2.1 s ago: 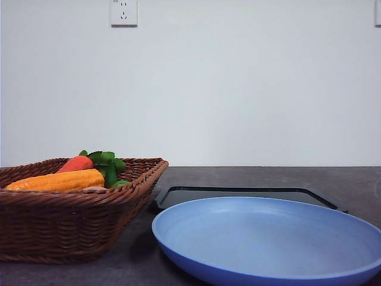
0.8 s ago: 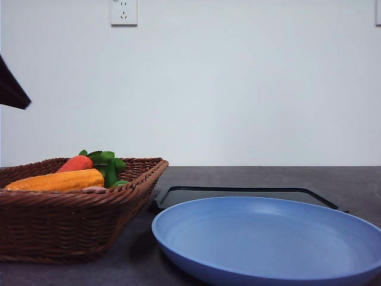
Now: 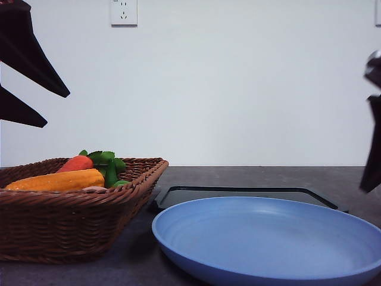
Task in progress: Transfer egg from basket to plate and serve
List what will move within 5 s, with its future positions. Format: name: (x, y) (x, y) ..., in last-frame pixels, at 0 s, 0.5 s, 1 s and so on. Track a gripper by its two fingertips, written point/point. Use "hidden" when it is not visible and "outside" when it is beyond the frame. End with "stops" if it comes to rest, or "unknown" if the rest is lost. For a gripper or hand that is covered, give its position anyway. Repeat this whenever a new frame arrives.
blue plate: (270, 242) (268, 242) (274, 228) (283, 207) (288, 195) stops
brown egg: (93, 201) (93, 201) (93, 201) (93, 201) (89, 201) (76, 200) (71, 201) (83, 182) (130, 123) (184, 110) (244, 167)
left gripper: (67, 95)/(45, 125) (67, 95)/(45, 125) (81, 123)/(52, 147) (100, 161)/(63, 176) (110, 189)/(68, 197) (106, 204)/(67, 206) (96, 206)/(64, 206) (103, 185)/(76, 188) (146, 119)/(119, 137) (198, 107)/(168, 126) (261, 173)/(225, 175)
right gripper: (364, 190)/(380, 206) (347, 229)/(360, 240) (351, 219)/(363, 230) (360, 195)/(372, 206) (366, 181)/(378, 192) stops

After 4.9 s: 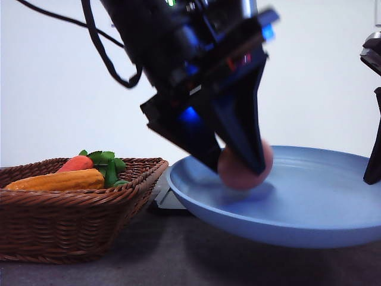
blue plate: (289, 196) (289, 199) (286, 184) (266, 186) (251, 190) stops
brown egg: (245, 163) (239, 180) (238, 175) (226, 179) (216, 184) stops
left gripper: (261, 172)/(225, 174) (255, 164)/(217, 166) (205, 56)/(172, 74) outside outside outside (124, 14)/(106, 33) (55, 76)/(52, 78) (36, 70)/(33, 75) (29, 62)/(26, 68) outside
right gripper: (367, 182)/(379, 192) (368, 185)/(379, 195) (352, 179)/(360, 188) (322, 185)/(329, 190) (300, 186)/(315, 191) (311, 160)/(327, 170) (348, 116)/(352, 117) (353, 108)/(357, 112) (353, 106)/(356, 112) stops

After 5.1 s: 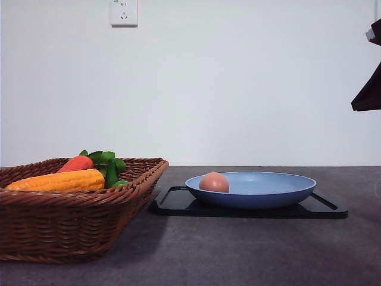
right gripper: (352, 104)/(355, 110) (352, 104)/(355, 110) (350, 99)/(353, 106) (349, 97)/(352, 103) outside outside outside outside outside outside outside

